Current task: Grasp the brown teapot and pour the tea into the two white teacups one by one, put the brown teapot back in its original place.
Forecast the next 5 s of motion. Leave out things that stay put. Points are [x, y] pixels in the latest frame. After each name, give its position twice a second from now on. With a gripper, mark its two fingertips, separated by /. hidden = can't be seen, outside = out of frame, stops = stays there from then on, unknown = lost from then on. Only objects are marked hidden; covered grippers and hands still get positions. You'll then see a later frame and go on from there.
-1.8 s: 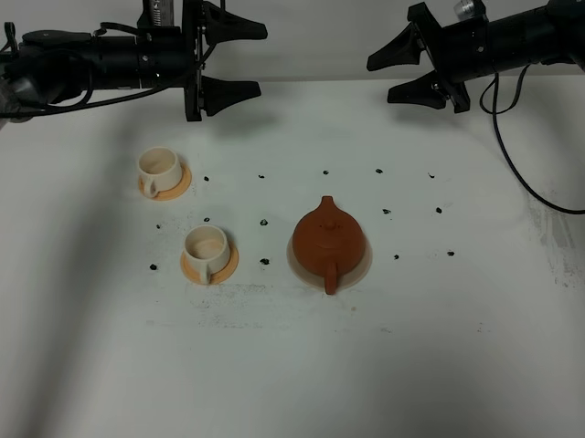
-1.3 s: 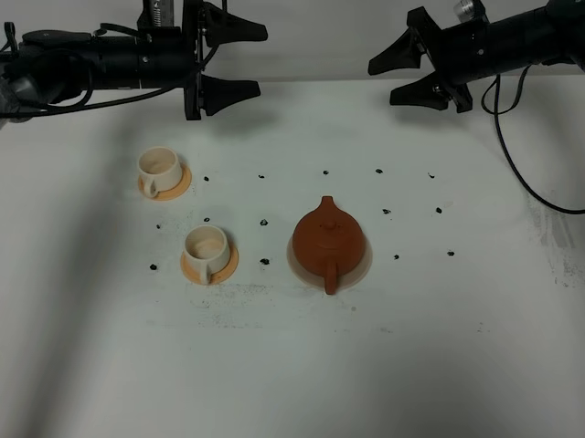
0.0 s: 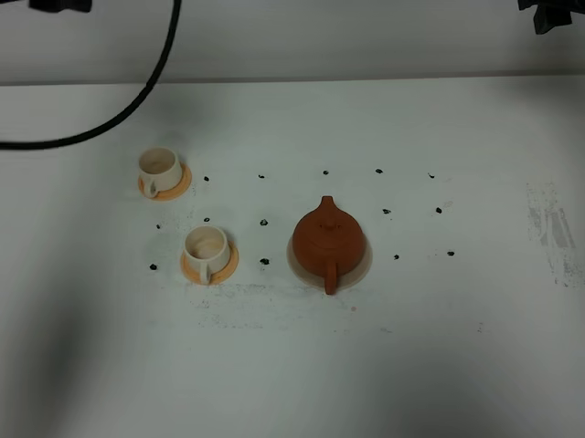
right gripper: [537, 33]/[554, 22] [541, 23]/[562, 18] [497, 86]/[522, 84] [471, 134]/[498, 134] [470, 146]/[497, 146] [470, 141]/[496, 142] [469, 142]/[495, 143] [459, 154]/[488, 153] [428, 212]/[455, 212] [347, 270]/[376, 252] [329, 260]/[368, 247]

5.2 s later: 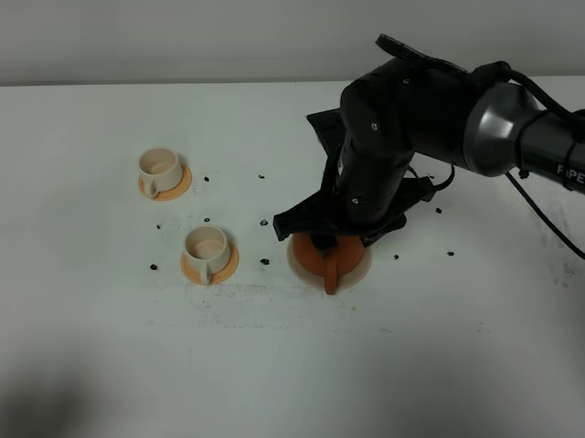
brown teapot: [329, 242] [329, 242] [329, 242] [329, 242] [329, 242] [326, 242] [324, 240] [319, 234] [315, 229] [318, 232] [318, 226]
round beige saucer: [330, 255] [330, 255] [330, 255] [330, 255] [330, 255] [328, 254] [325, 252] [320, 247] [317, 241] stops
right gripper: [324, 255]/[366, 245] [313, 268]/[356, 259] [323, 265]/[364, 257] [323, 269]/[363, 262] [324, 277]/[364, 269] [328, 285]/[356, 276] [334, 287]/[347, 281] [332, 278]/[345, 271] [329, 270]/[342, 263] [336, 263]/[347, 257] [339, 262]/[350, 254]

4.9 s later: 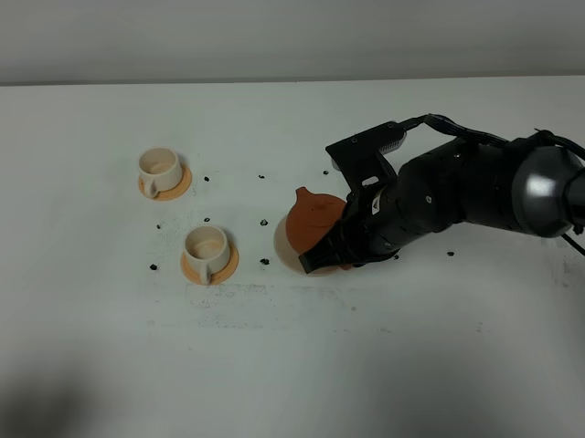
brown teapot: [322, 226] [296, 223] [261, 207] [262, 234] [255, 239] [256, 234] [256, 226] [255, 222] [253, 219] stops
right gripper: [342, 263]/[353, 255] [325, 258]/[333, 249] [292, 239]/[300, 231] [298, 256]/[304, 247] [296, 253]/[301, 244] [298, 246]/[301, 236] [299, 235]/[301, 226] [298, 229]/[299, 220] [297, 226]/[296, 217] [295, 222]/[294, 213] [296, 219]/[294, 210]

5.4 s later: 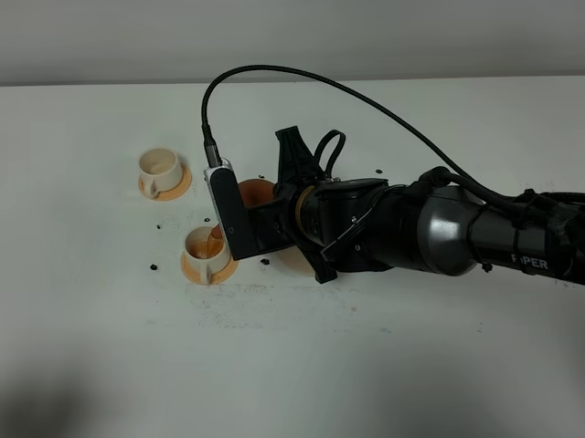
brown teapot: [252, 214] [250, 206] [250, 202] [250, 204] [250, 204] [250, 204] [249, 203] [249, 208] [250, 209] [252, 235] [255, 270]
right gripper: [296, 216]/[293, 207] [294, 209]/[291, 200] [293, 205]/[291, 196] [293, 206]/[290, 197] [293, 206]/[290, 197] [293, 206]/[289, 197] [292, 206]/[287, 198] [292, 210]/[289, 201] [294, 211]/[292, 202] [295, 243]/[295, 234] [295, 285]/[298, 276]

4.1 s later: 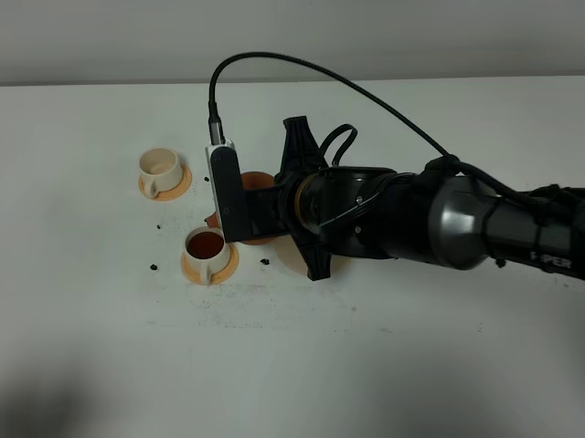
brown teapot: [250, 208] [253, 243] [255, 279] [249, 261] [232, 175] [212, 137] [204, 137] [201, 135] [198, 133] stops
right gripper: [294, 211]/[292, 202] [295, 253]/[296, 244] [295, 295]/[299, 286] [288, 279]/[293, 270] [271, 189]/[276, 180] [252, 148]/[255, 139] [244, 143]/[245, 134] [241, 140]/[241, 131] [239, 136]/[238, 127] [237, 134]/[235, 125] [236, 133]/[232, 125]

